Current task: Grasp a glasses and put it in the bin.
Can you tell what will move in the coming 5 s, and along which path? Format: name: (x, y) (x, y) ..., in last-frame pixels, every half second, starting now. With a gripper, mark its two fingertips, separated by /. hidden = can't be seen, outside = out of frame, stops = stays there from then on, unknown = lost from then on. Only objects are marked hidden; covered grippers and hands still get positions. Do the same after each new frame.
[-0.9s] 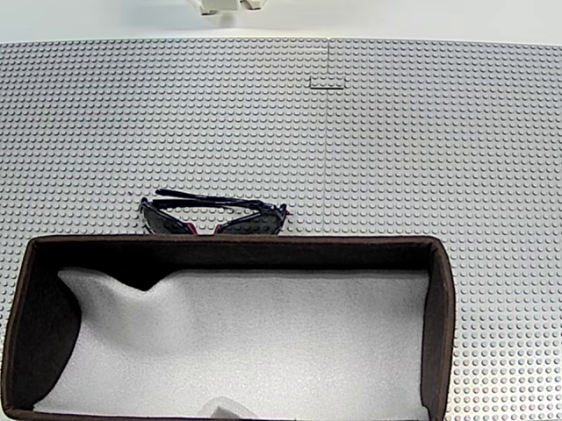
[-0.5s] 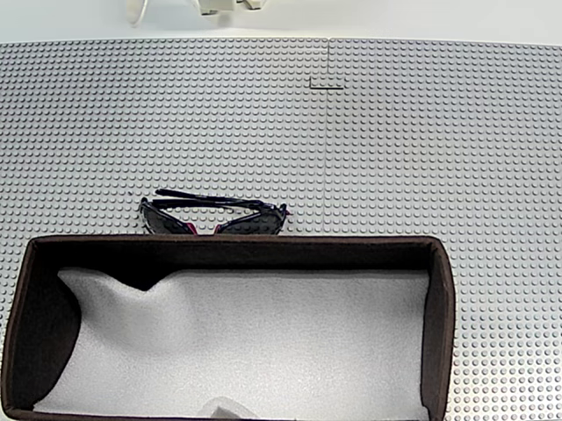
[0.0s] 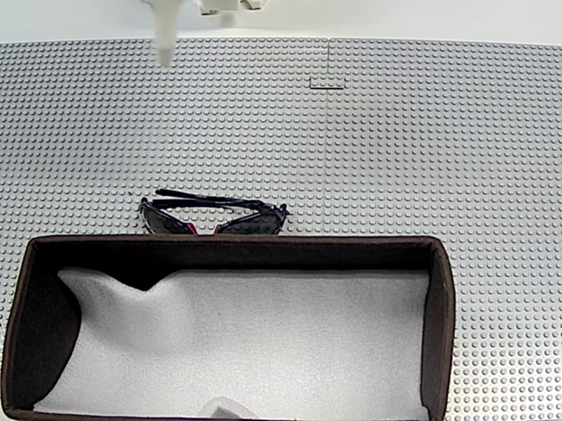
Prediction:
black sunglasses with pink accents: (213, 218) (213, 218) (213, 218) (213, 218) (200, 193) (189, 164) (175, 151) (166, 188) (165, 275) (173, 346) (173, 376)
white robot gripper: (163, 65)/(166, 68) (191, 130)/(192, 126) (218, 189)/(207, 168) (241, 237)/(223, 206) (229, 213)/(223, 199) (202, 171)/(201, 164) (182, 131)/(182, 127) (173, 152)/(174, 148) (180, 227)/(179, 222) (213, 243)/(200, 240) (190, 202)/(182, 203)

